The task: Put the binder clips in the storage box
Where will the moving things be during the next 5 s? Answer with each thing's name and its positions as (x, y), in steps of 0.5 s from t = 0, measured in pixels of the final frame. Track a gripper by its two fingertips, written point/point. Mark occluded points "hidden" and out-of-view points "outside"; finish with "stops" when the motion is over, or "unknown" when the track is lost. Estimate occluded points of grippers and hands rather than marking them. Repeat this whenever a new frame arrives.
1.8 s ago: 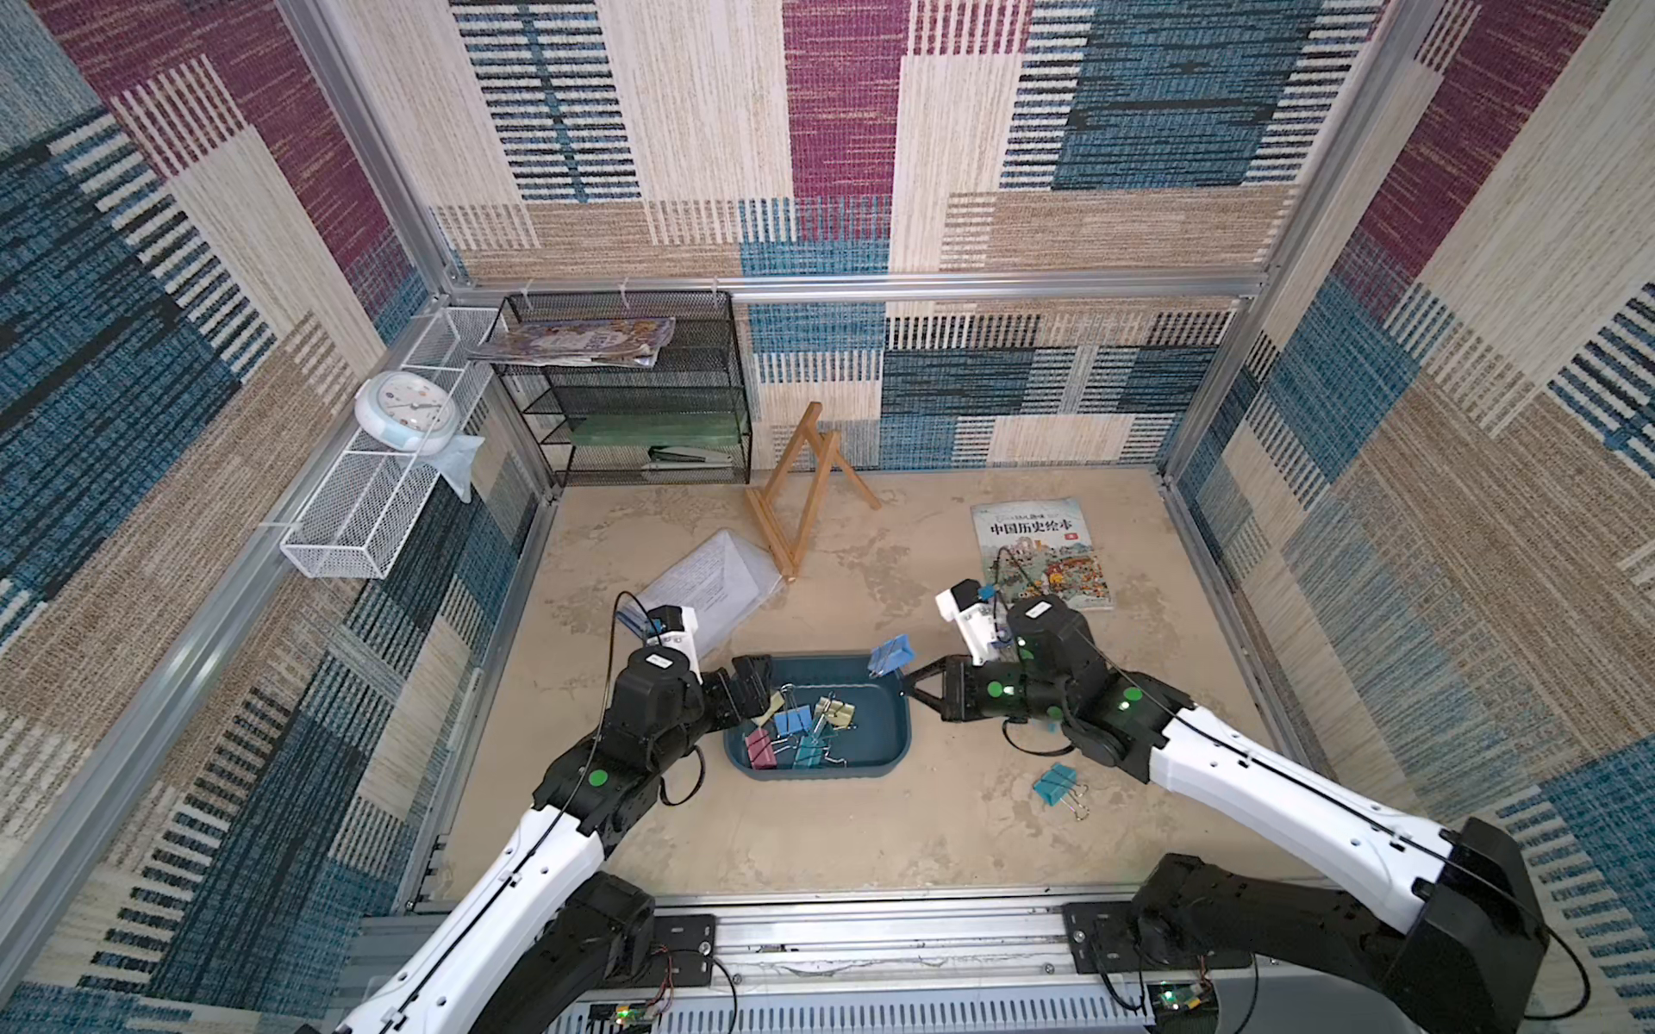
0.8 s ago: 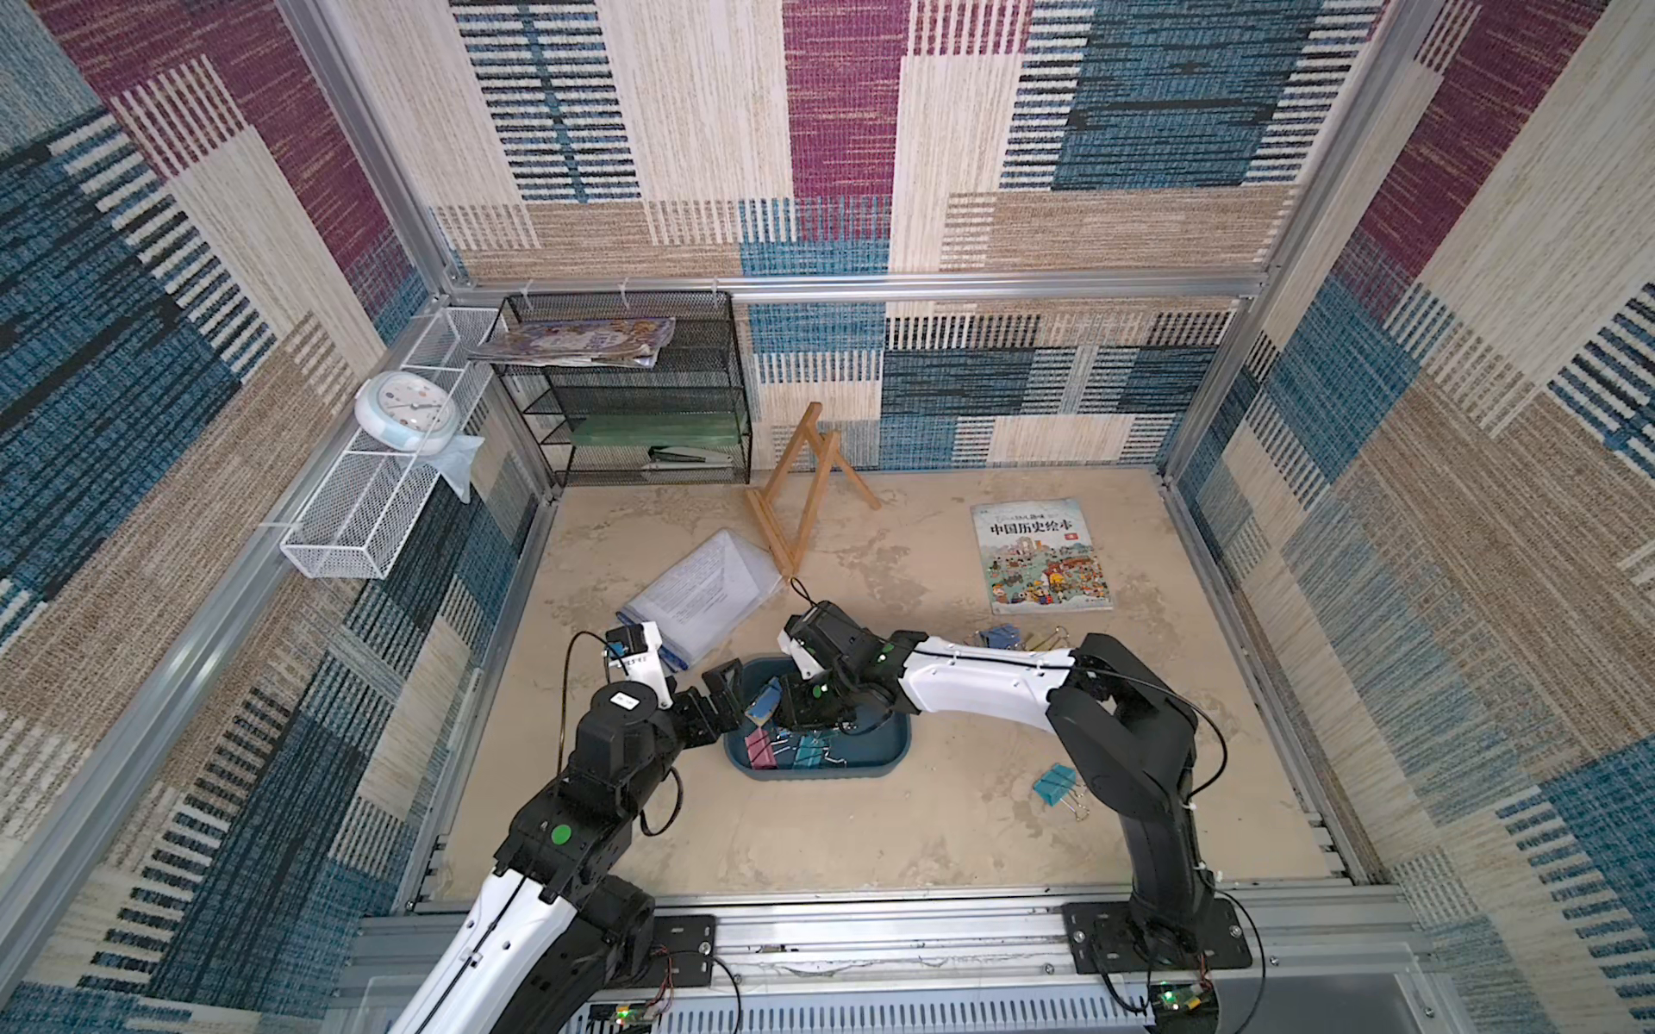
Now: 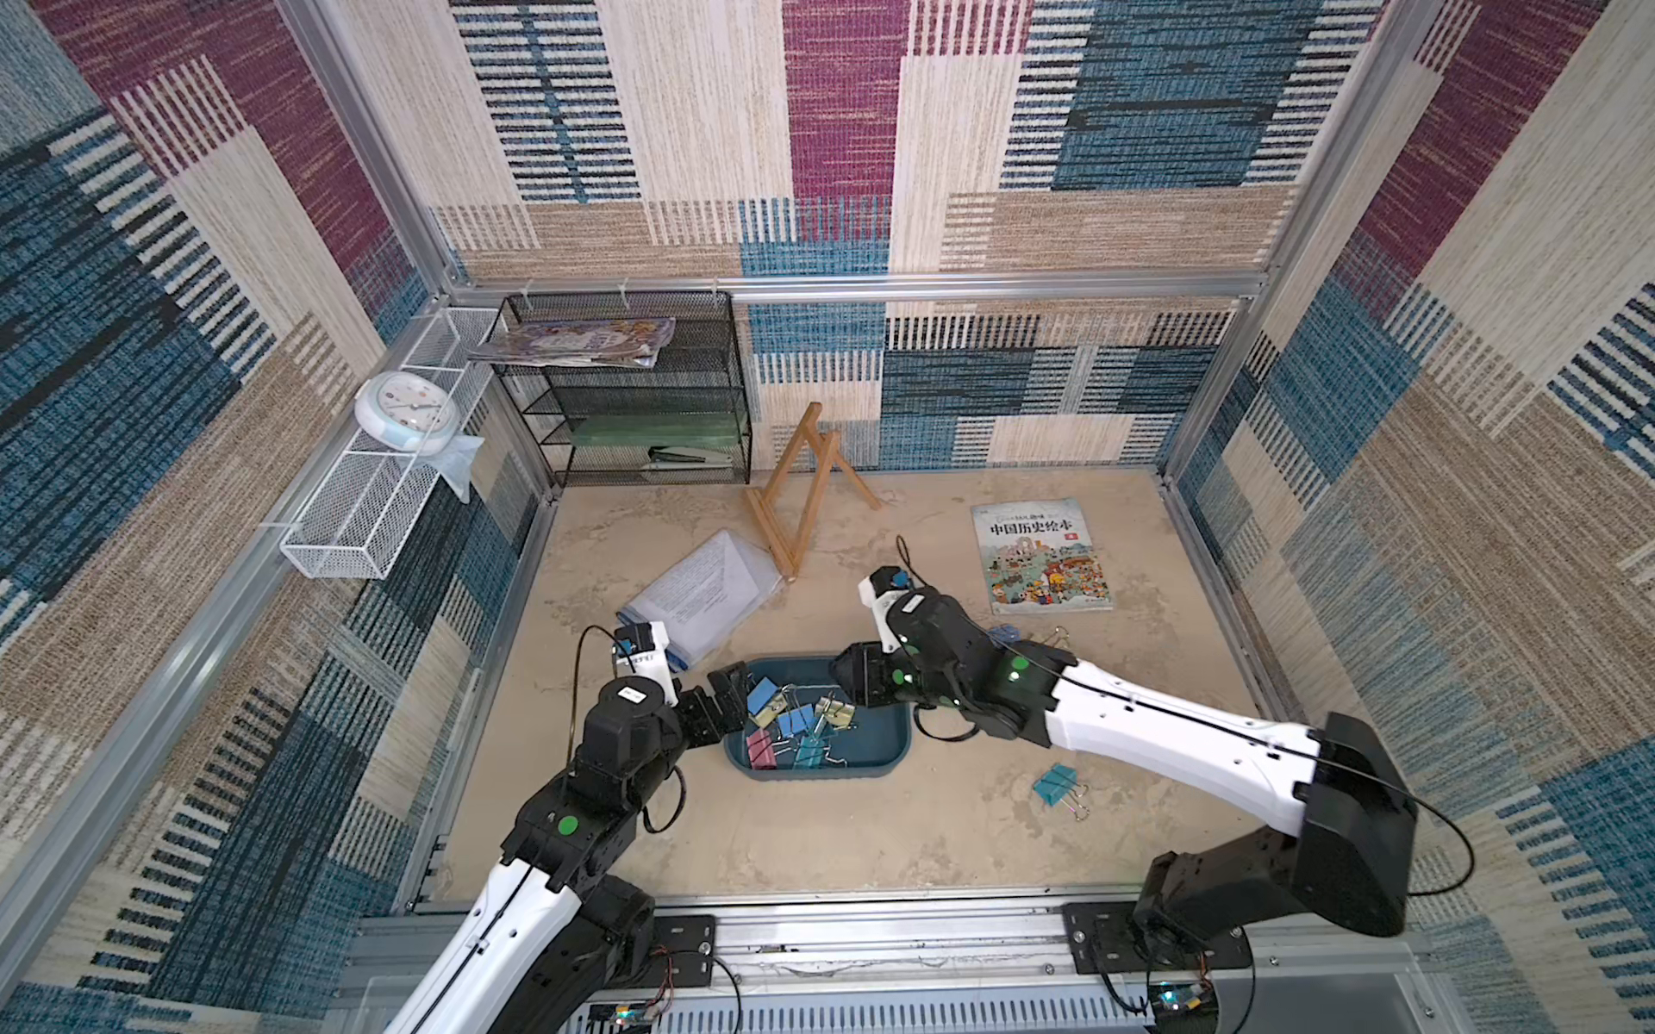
teal binder clip: hidden hidden (1052, 713) hidden hidden (1024, 677) (905, 684) (863, 701) (839, 720) (825, 735) (825, 737)
robot's right gripper: (829, 668)/(853, 665) (1001, 631)/(1025, 639) (1053, 682)/(1076, 694) (1043, 693)/(1064, 703) (1054, 701)/(1058, 703) (1035, 669)/(1040, 671) (928, 671)/(932, 673) (817, 691)/(822, 692) (814, 710)/(824, 711) (865, 655)/(896, 659) (953, 624)/(986, 626)

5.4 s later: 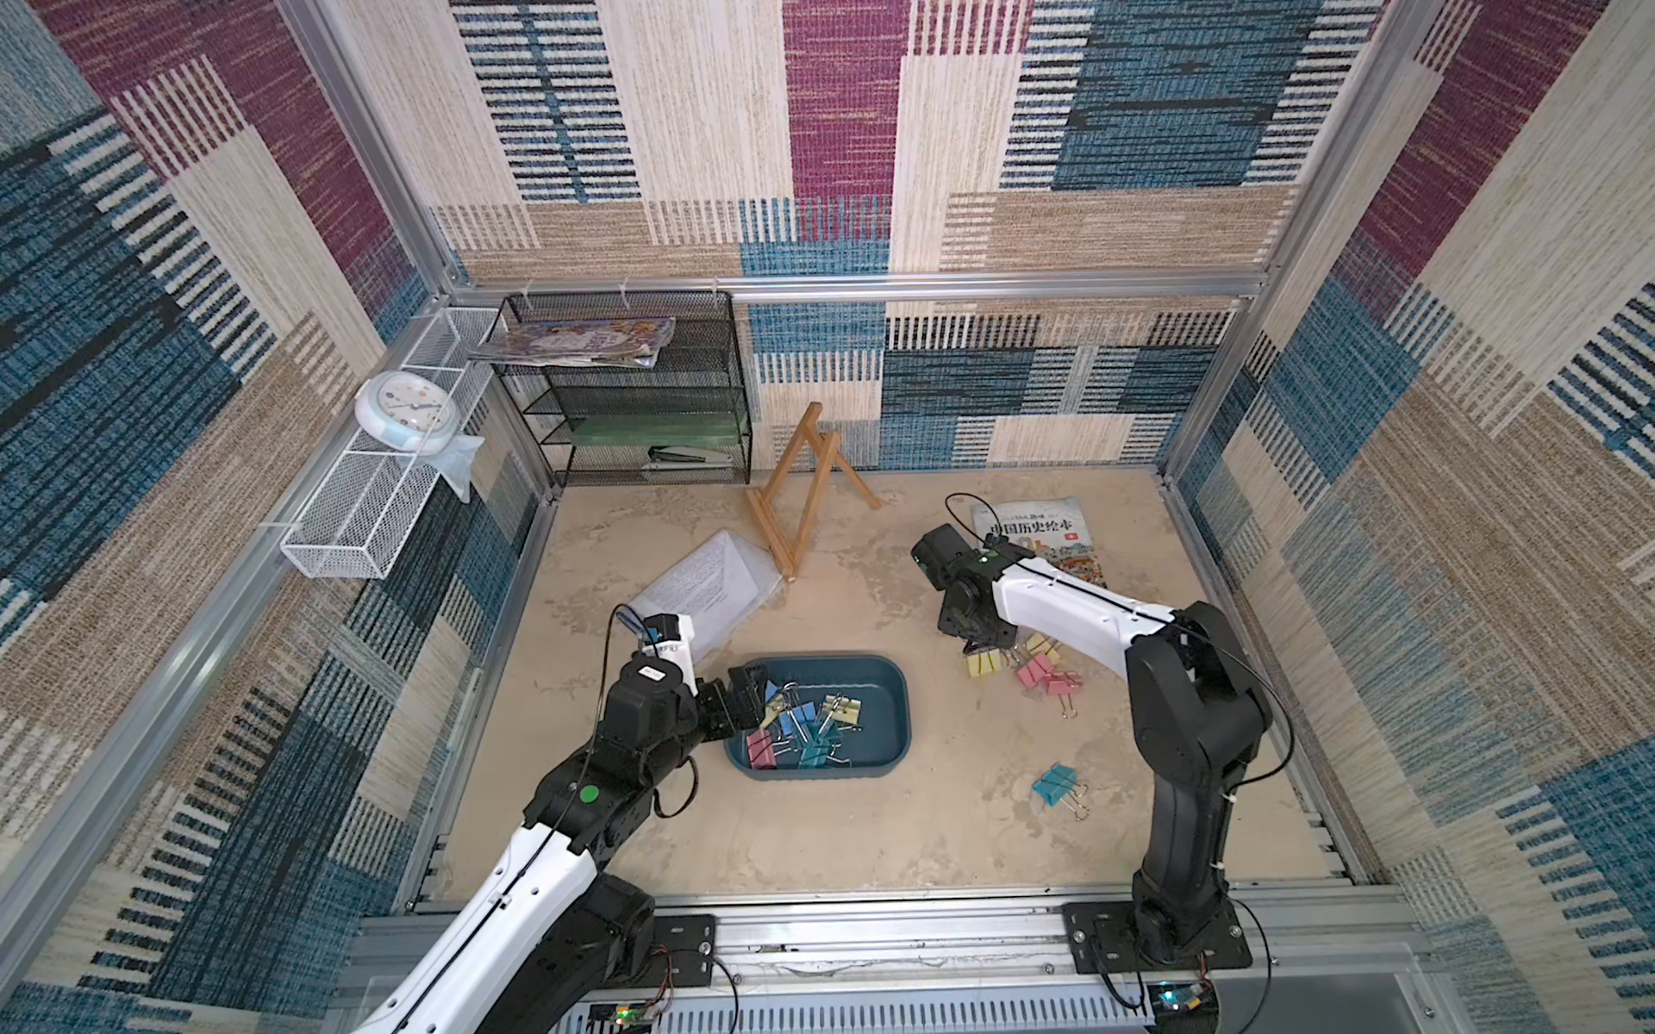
yellow binder clip: (983, 662) hidden hidden (909, 655) (831, 694) (815, 699) stops
robot's right gripper: (967, 622)/(999, 629) (977, 636)/(993, 640) (980, 635)/(983, 636) (940, 644)/(942, 645) (848, 672)/(850, 672) (830, 680)/(832, 680) (832, 678)/(846, 680) (921, 620)/(945, 623) (1002, 624)/(1027, 631) (1002, 646)/(1028, 650) (1017, 654)/(1037, 656)

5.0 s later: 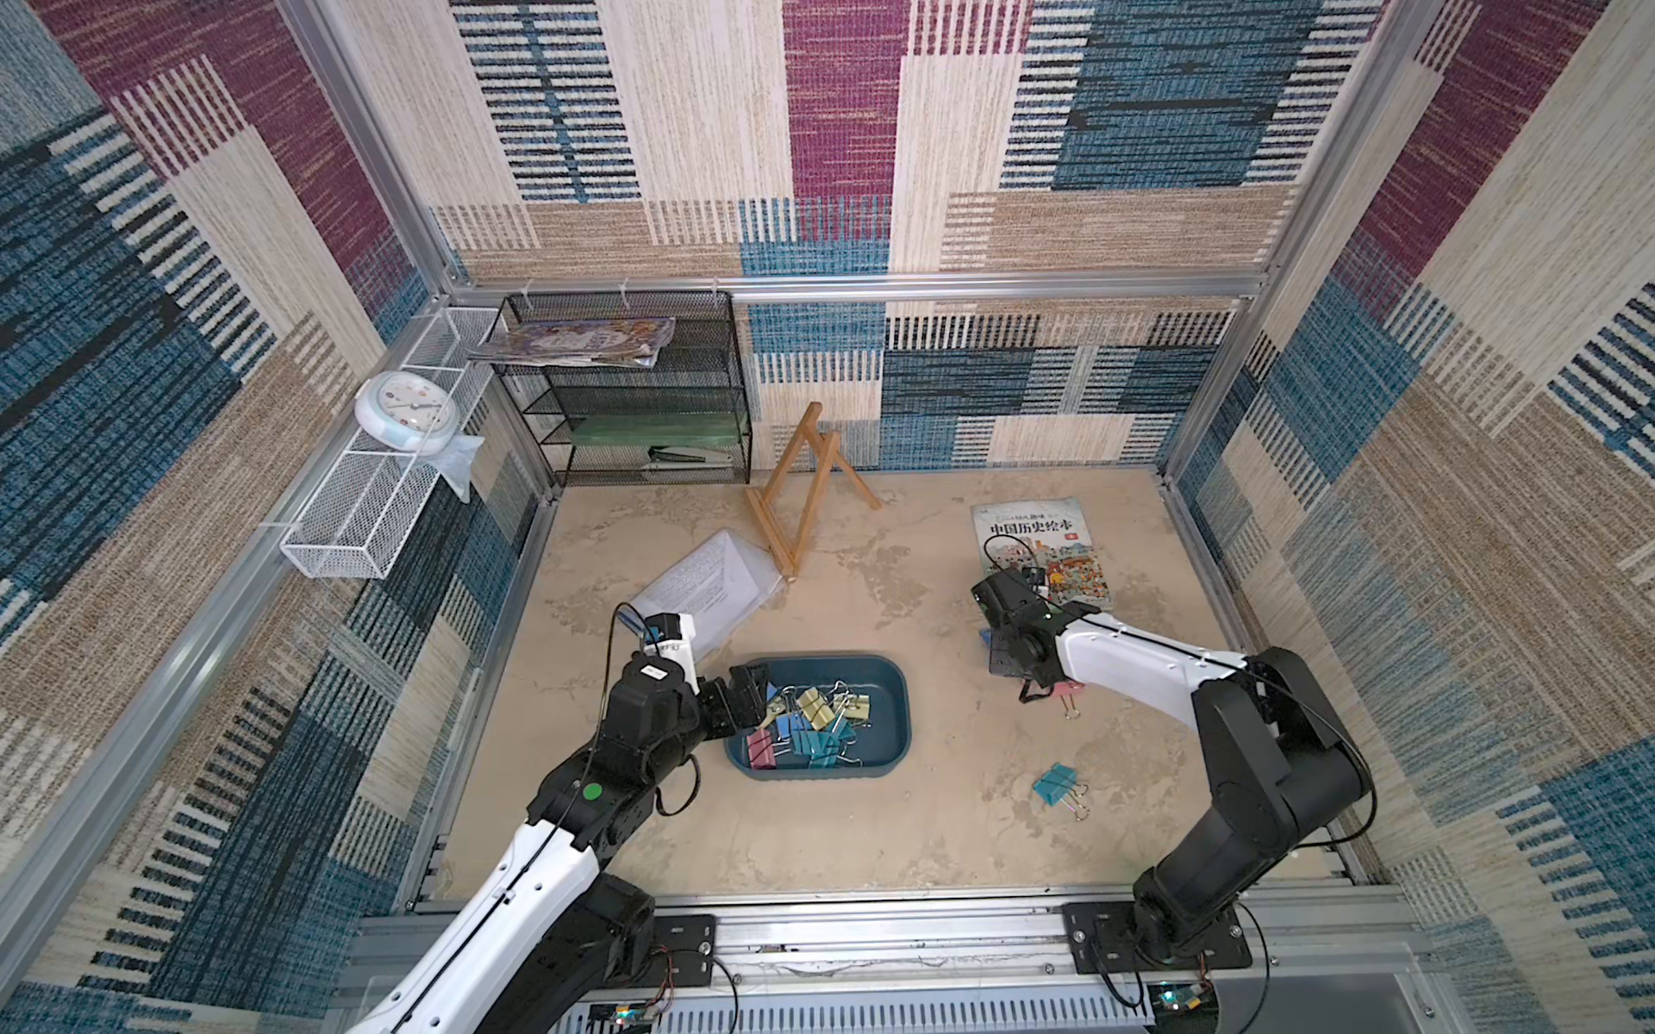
pink binder clip: hidden hidden (997, 636) (905, 667) hidden hidden hidden (874, 701) stops
robot's right gripper: (1018, 654)/(1037, 656) (1035, 653)/(1037, 653) (1010, 624)/(1013, 625) (910, 654)/(912, 655) (872, 676)/(875, 675) (874, 684)/(877, 683) (874, 677)/(889, 674) (942, 609)/(959, 607) (1084, 639)/(1098, 647) (1080, 673)/(1104, 699) (1074, 681)/(1086, 695)

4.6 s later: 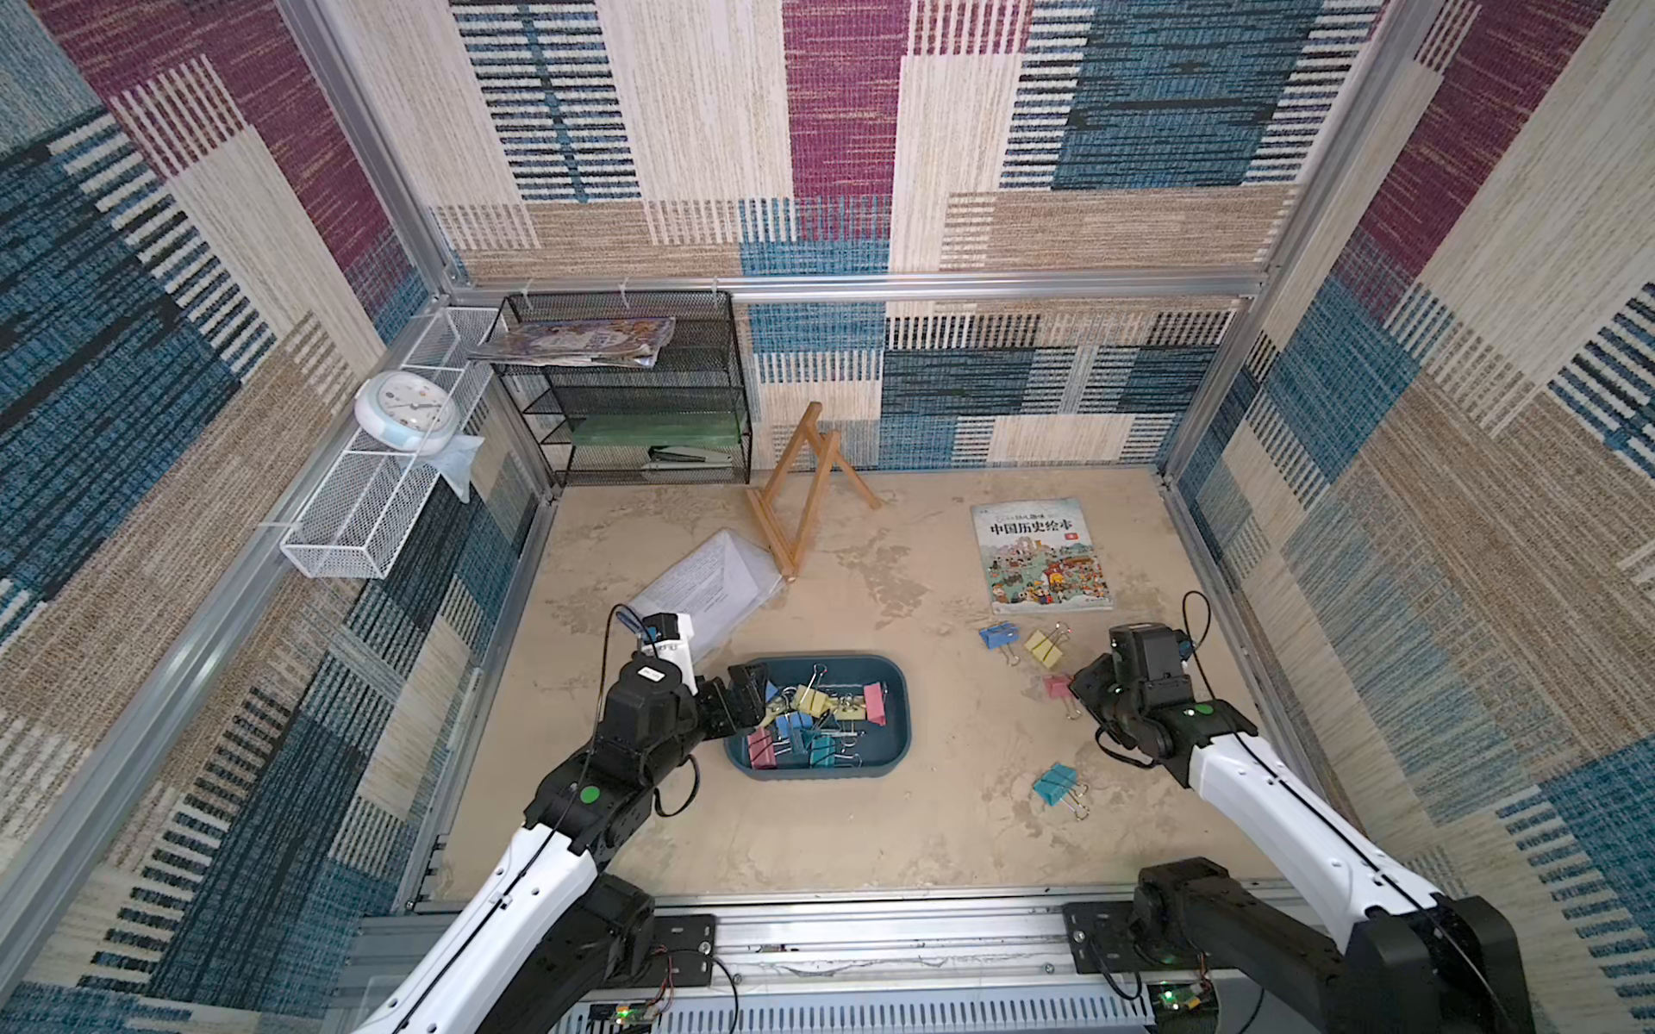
pink binder clip: (1060, 685) (1061, 685) (1049, 677) (977, 638) (872, 682) hidden hidden (872, 729) stops
robot's right gripper: (1079, 674)/(1102, 700) (1074, 682)/(1082, 692) (1082, 669)/(1083, 671) (999, 645)/(1001, 646) (882, 687)/(884, 686) (874, 723)/(876, 722) (860, 730)/(868, 726) (889, 656)/(918, 648) (1013, 602)/(1038, 612) (999, 617)/(1020, 634) (998, 618)/(1002, 622)

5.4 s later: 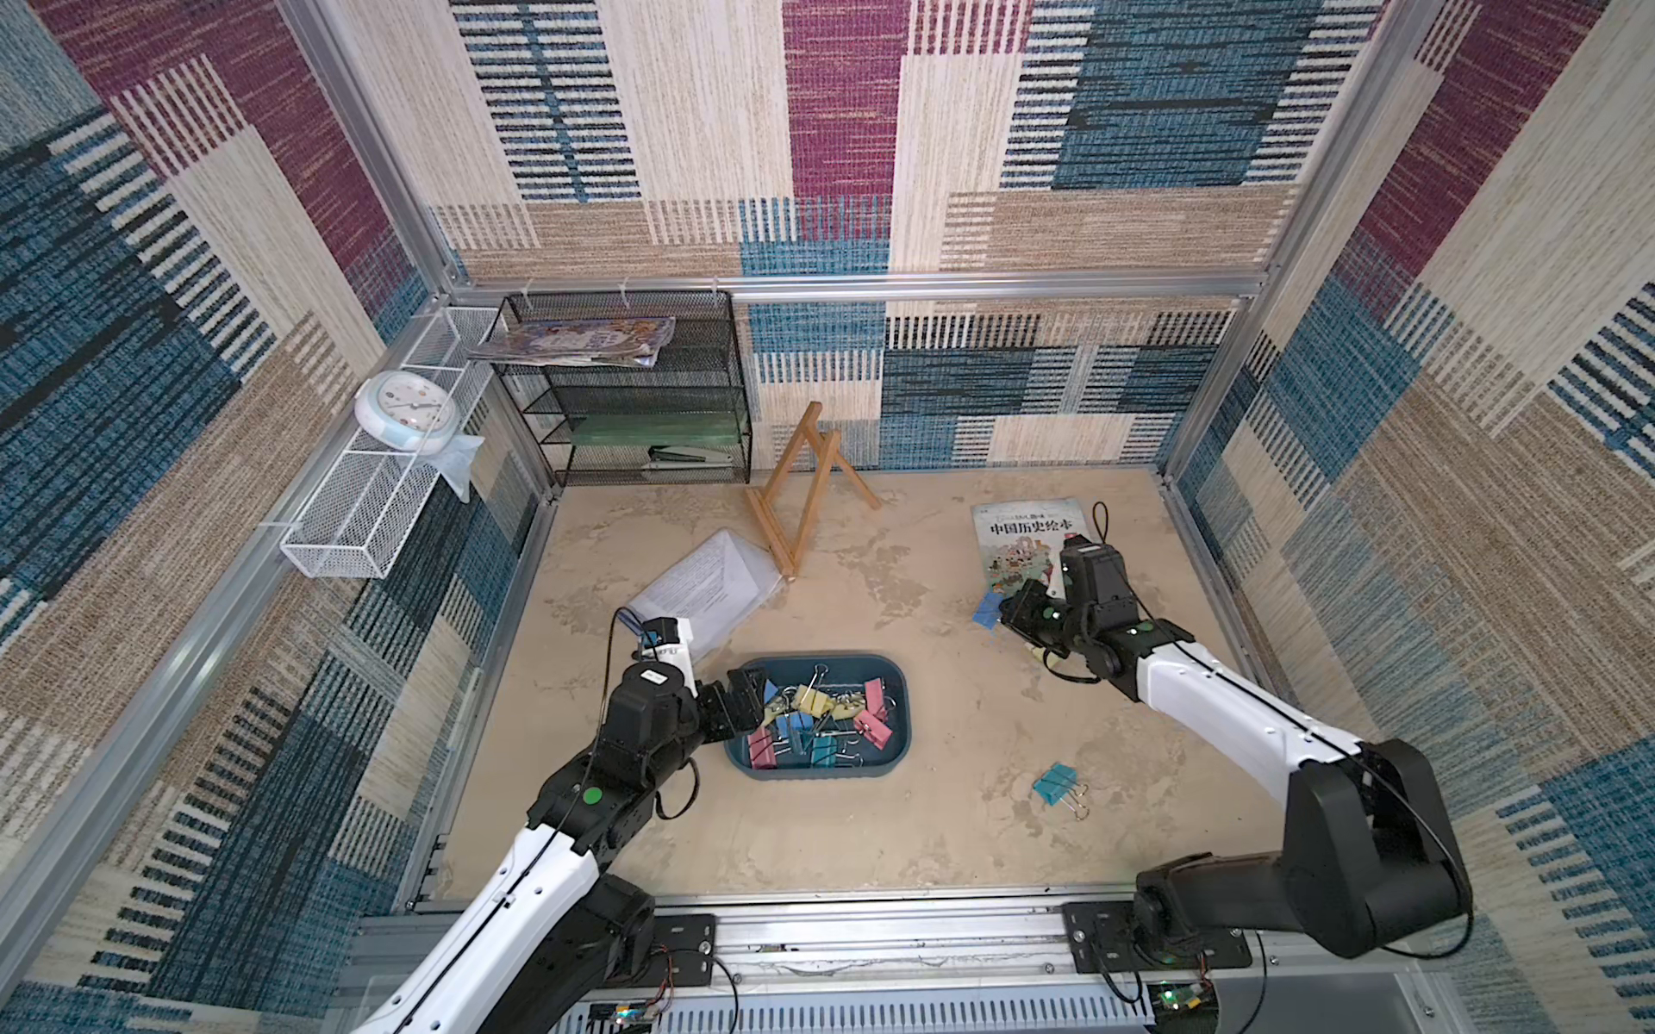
blue binder clip: (988, 607) (916, 643) (849, 680) hidden hidden (846, 703) stops
robot's right gripper: (1001, 605)/(1003, 607) (952, 622)/(954, 622) (859, 674)/(861, 674) (844, 699)/(846, 698) (828, 706)/(847, 695) (901, 641)/(926, 635) (1050, 601)/(1075, 610) (1059, 615)/(1085, 632) (1054, 623)/(1065, 630) (1058, 628)/(1059, 629) (1032, 608)/(1034, 609)

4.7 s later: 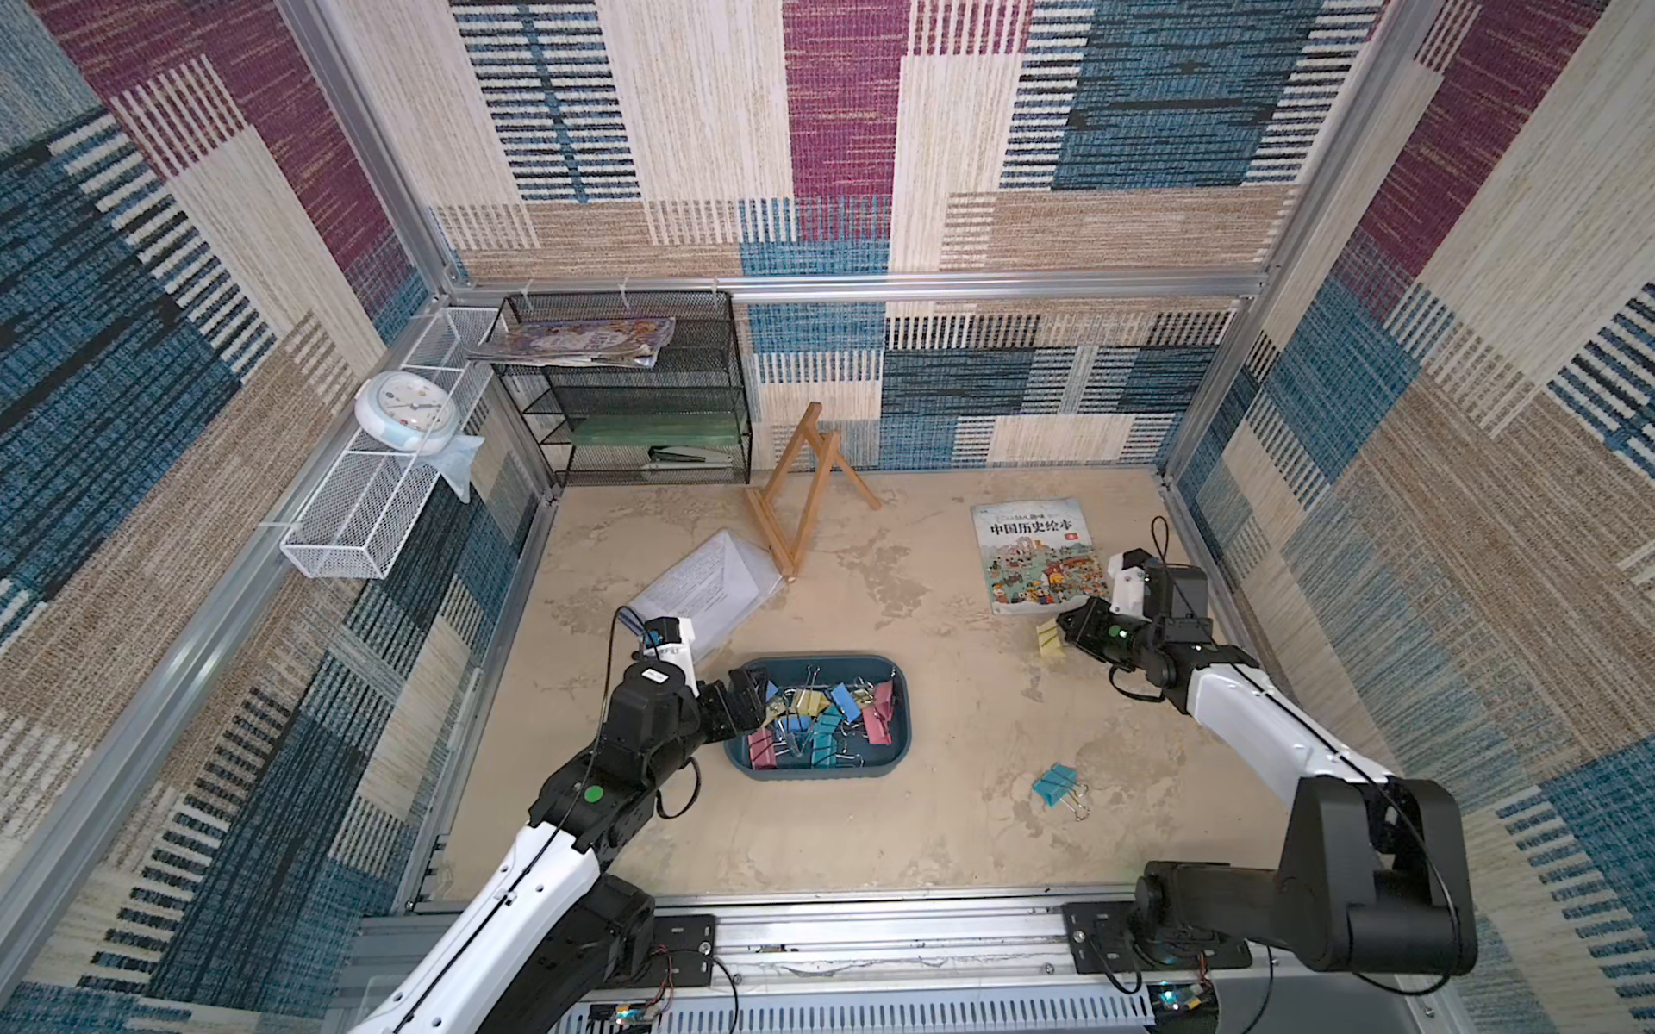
yellow binder clip: (1050, 638) (979, 651) (890, 701) hidden hidden (856, 747) stops
teal binder clip: (1055, 783) (1055, 783) (1055, 783) (1055, 783) (1055, 783) (1055, 783) (1055, 783) (1055, 783) (1053, 780) (1043, 766) (1034, 752)
robot's right gripper: (1059, 617)/(1060, 618) (992, 627)/(994, 627) (872, 682)/(874, 682) (843, 722)/(845, 721) (841, 725)/(857, 720) (865, 682)/(899, 676) (1014, 671)/(1042, 688) (1082, 740)/(1107, 770) (1069, 761)/(1093, 794) (1052, 759)/(1065, 776) (1047, 754)/(1049, 757)

